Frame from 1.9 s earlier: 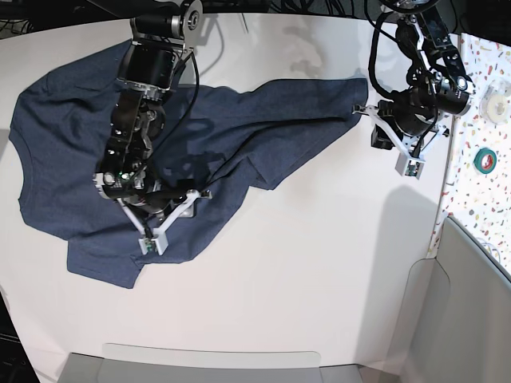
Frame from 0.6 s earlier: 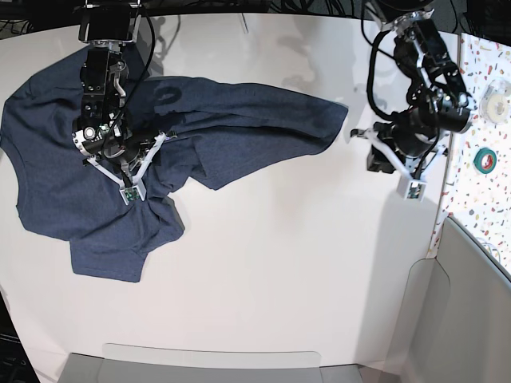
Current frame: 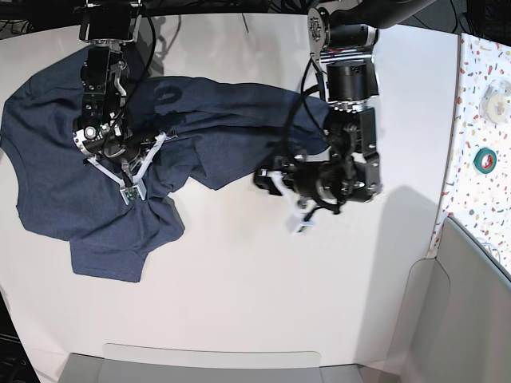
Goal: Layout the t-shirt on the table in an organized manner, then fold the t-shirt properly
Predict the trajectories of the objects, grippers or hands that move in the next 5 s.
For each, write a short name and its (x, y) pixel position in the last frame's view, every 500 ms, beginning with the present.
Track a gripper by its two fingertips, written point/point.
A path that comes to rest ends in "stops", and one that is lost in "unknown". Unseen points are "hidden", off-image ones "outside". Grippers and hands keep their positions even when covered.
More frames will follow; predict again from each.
navy blue t-shirt: (132, 153) (132, 153) (132, 153) (132, 153) (147, 154) (172, 158) (190, 161) stops
robot's left gripper: (273, 180)/(259, 177) (237, 183)/(224, 180) (209, 179)/(198, 177) (201, 173)/(200, 173) (262, 200)/(261, 200) (317, 217)/(316, 217) (345, 229)/(345, 230) (356, 223)/(349, 229) (329, 204)/(321, 210) (317, 232)/(309, 237) (323, 246)/(319, 254)
robot's right gripper: (146, 148)/(145, 149) (146, 149)/(145, 149) (146, 149)/(144, 149) (146, 156)/(143, 157) (155, 165)/(141, 168) (156, 153)/(142, 156) (156, 149)/(143, 153) (159, 125)/(146, 128) (158, 124)/(145, 128) (159, 123)/(146, 126) (158, 118)/(145, 121)

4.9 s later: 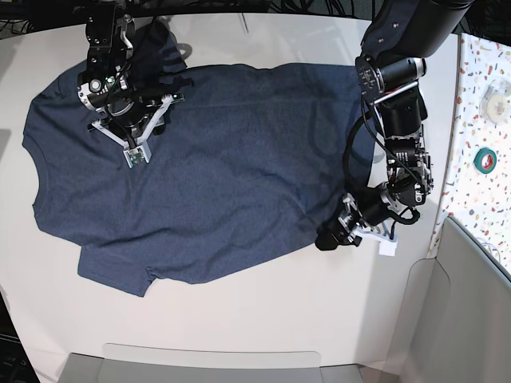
navy blue t-shirt: (189, 161) (190, 161) (191, 161) (190, 160) (190, 159) (189, 157) (187, 154) (187, 154) stops
robot's left gripper: (318, 242)/(314, 250) (374, 256)/(375, 265) (374, 260)/(370, 268) (300, 228)/(289, 228) (303, 162)/(294, 161) (311, 130)/(301, 128) (313, 138)/(303, 132) (337, 155)/(326, 151) (337, 147)/(326, 143) (337, 147)/(326, 144) (336, 143)/(326, 139)
robot's right gripper: (158, 119)/(145, 122) (157, 117)/(145, 120) (158, 117)/(145, 120) (150, 162)/(136, 165) (203, 195)/(191, 197) (188, 159)/(176, 161) (153, 149)/(139, 153) (208, 209)/(195, 211) (239, 176)/(227, 178) (224, 169)/(211, 172) (191, 187)/(164, 181)

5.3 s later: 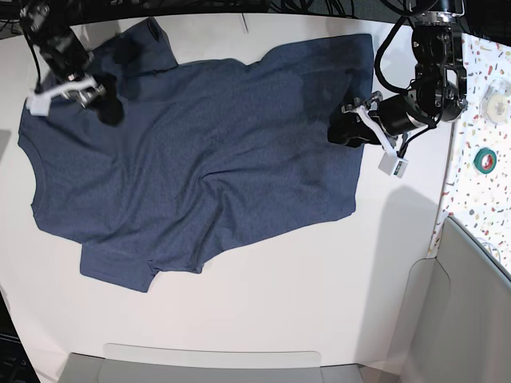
navy blue t-shirt: (185, 151) (185, 151) (185, 151) (185, 151) (185, 150) (184, 146) (184, 140) (184, 139) (184, 139) (181, 133) (166, 120)
robot's left gripper: (336, 141)/(326, 137) (335, 133)/(325, 130) (335, 129)/(325, 125) (335, 125)/(324, 122) (313, 127)/(313, 127) (303, 110)/(303, 110) (309, 107)/(309, 106) (309, 104)/(309, 103) (309, 104)/(309, 103) (309, 105)/(309, 105) (318, 105)/(318, 105)
robot's right gripper: (127, 123)/(110, 109) (108, 84)/(95, 65) (101, 91)/(87, 69) (90, 88)/(85, 81) (152, 85)/(151, 85) (142, 69)/(142, 69) (128, 47)/(128, 47) (102, 53)/(102, 53) (107, 66)/(107, 66) (105, 54)/(105, 54) (73, 22)/(73, 22)

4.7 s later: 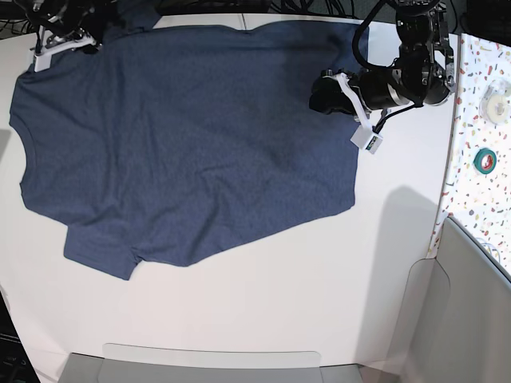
navy blue t-shirt: (179, 130) (158, 114) (158, 114) (158, 114) (159, 114) (161, 115) (163, 115) stops
robot's left gripper: (309, 105)/(309, 105) (322, 109)/(322, 109) (301, 110)/(301, 109) (278, 88)/(277, 88) (288, 87)/(287, 87) (289, 86)/(288, 86) (326, 142)/(321, 140) (359, 153)/(359, 153) (350, 166)/(350, 166) (349, 153)/(348, 153) (348, 133)/(348, 133)
robot's right gripper: (101, 40)/(101, 40) (68, 26)/(68, 26) (81, 33)/(81, 33) (82, 47)/(82, 47) (173, 140)/(173, 140) (238, 155)/(238, 155) (246, 154)/(246, 154) (246, 152)/(246, 152) stops

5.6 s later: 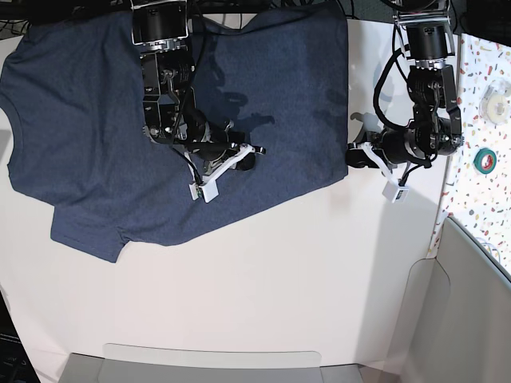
robot's left gripper: (349, 146)/(349, 146) (340, 142)/(340, 142) (333, 137)/(333, 137) (355, 138)/(355, 138) (322, 126)/(321, 126) (289, 110)/(289, 110) (318, 126)/(318, 126) (293, 116)/(288, 115) (307, 114)/(305, 114) (291, 125)/(289, 123) (293, 133)/(289, 131)

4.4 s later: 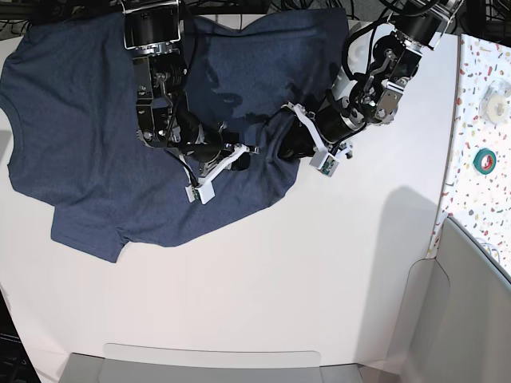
robot's left gripper: (292, 124)/(290, 123) (293, 128)/(289, 126) (298, 160)/(293, 159) (290, 158)/(286, 157) (355, 177)/(351, 177) (348, 167)/(334, 167) (359, 165)/(345, 167) (327, 152)/(312, 149) (305, 147)/(290, 144) (287, 145)/(272, 139) (278, 166)/(267, 164)

